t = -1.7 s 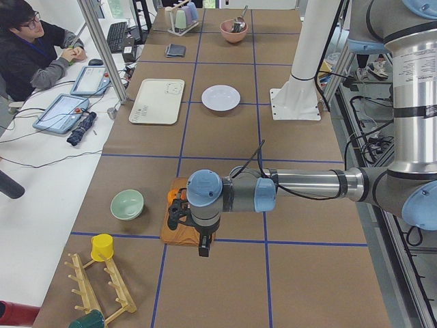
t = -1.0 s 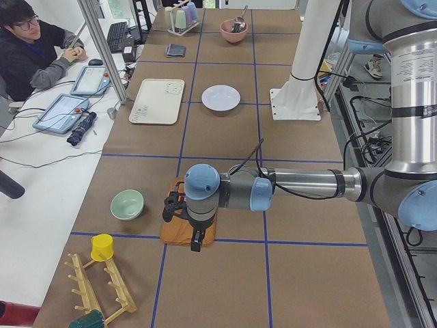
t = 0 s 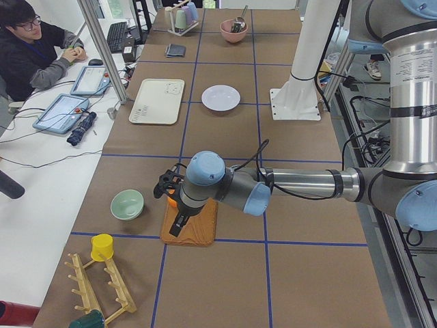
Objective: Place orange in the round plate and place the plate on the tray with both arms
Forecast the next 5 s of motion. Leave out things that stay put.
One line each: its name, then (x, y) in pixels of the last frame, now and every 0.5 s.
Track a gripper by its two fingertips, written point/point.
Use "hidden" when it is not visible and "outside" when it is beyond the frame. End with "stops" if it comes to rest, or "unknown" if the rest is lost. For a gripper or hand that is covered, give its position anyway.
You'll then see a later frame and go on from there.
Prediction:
orange: (176, 198) (176, 198) (176, 198) (176, 198) (176, 198) (176, 198) (176, 198) (176, 198) (176, 196) (175, 185) (171, 154)
robot's left gripper: (179, 233)/(191, 211) (161, 224)/(177, 203) (154, 209)/(170, 189) (164, 193)/(176, 173) (171, 193)/(180, 174) (172, 201)/(181, 184) (168, 202)/(177, 185) (168, 207)/(177, 191) (171, 207)/(179, 191) (172, 197)/(179, 185) (167, 155)/(173, 142)
robot's right gripper: (217, 4)/outside (216, 5)/(212, 0) (211, 5)/(210, 2) (211, 25)/(211, 22) (214, 43)/(216, 38) (217, 53)/(219, 47) (218, 55)/(219, 48) (218, 55)/(219, 48) (218, 55)/(219, 48) (216, 55)/(217, 48) (211, 56)/(212, 50)

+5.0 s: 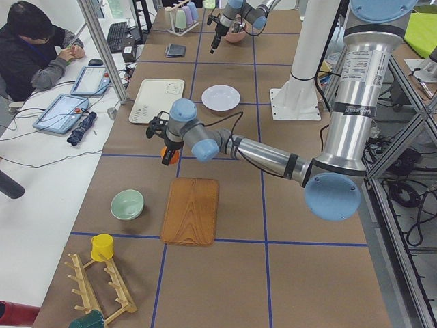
orange: (170, 155) (188, 132) (205, 109) (217, 97) (219, 96) (217, 97) stops
robot's left gripper: (167, 158)/(173, 145) (185, 116)/(187, 105) (206, 104)/(206, 94) (217, 106)/(218, 97) (220, 103)/(220, 94) (216, 104)/(216, 94) (213, 99)/(214, 87) (191, 113)/(197, 102) (161, 151)/(172, 139) (162, 206)/(171, 186) (173, 255)/(182, 230)
robot's right gripper: (212, 56)/(213, 50) (213, 60)/(214, 55) (217, 64)/(218, 60) (221, 66)/(223, 62) (226, 69)/(227, 64) (226, 69)/(228, 64) (227, 70)/(228, 65) (227, 72)/(230, 69) (231, 78)/(235, 76) (233, 80)/(238, 80) (232, 84)/(238, 84)

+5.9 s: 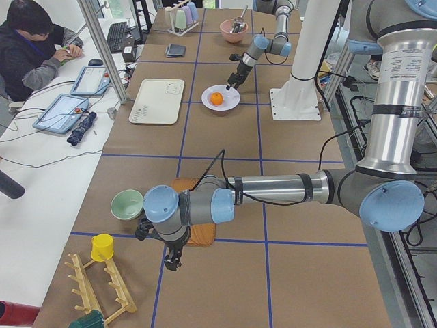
orange: (216, 99) (216, 100) (215, 100) (215, 100) (213, 101) (212, 102) (212, 101) (212, 100) (211, 97) (204, 90) (187, 89)
round white plate: (221, 98) (220, 98) (219, 99) (219, 99) (217, 100) (216, 100) (216, 98) (216, 95) (215, 92) (209, 84) (192, 84)
robot's right gripper: (228, 91)/(235, 91) (226, 91)/(232, 91) (225, 92)/(231, 92) (225, 94)/(231, 93) (225, 96)/(230, 95) (227, 95)/(229, 95) (227, 89)/(228, 90) (225, 86)/(226, 86) (224, 81)/(224, 81) (220, 74)/(220, 74) (205, 66)/(205, 67)

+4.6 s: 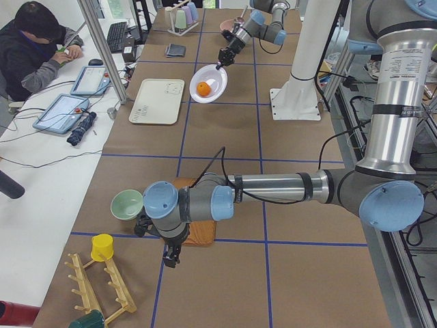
orange: (203, 89) (185, 90) (166, 90) (152, 91) (152, 94) (153, 95) (156, 96) stops
round white plate: (208, 83) (190, 85) (171, 86) (156, 87) (156, 90) (157, 93) (161, 95) stops
robot's left gripper: (177, 261)/(187, 235) (178, 259)/(186, 232) (182, 255)/(189, 229) stops
robot's right gripper: (218, 73)/(219, 73) (202, 66)/(203, 66) (179, 70)/(179, 70) (168, 80)/(169, 80) (168, 85)/(169, 86) (169, 86)/(170, 86) (169, 83)/(178, 89) (181, 83)/(192, 85) (194, 79)/(200, 74) (199, 56)/(200, 49) (206, 30)/(203, 23)

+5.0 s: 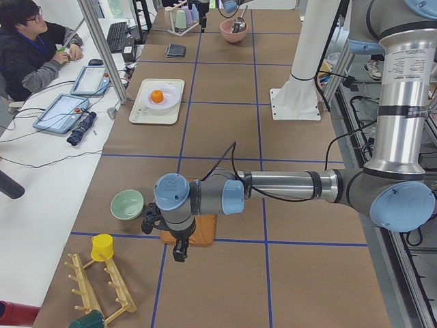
robot's right gripper: (205, 31)/(203, 24) (214, 14)/(211, 8) (220, 6)/outside (225, 8)/(222, 3) (227, 7)/(224, 2) (228, 4)/outside stops

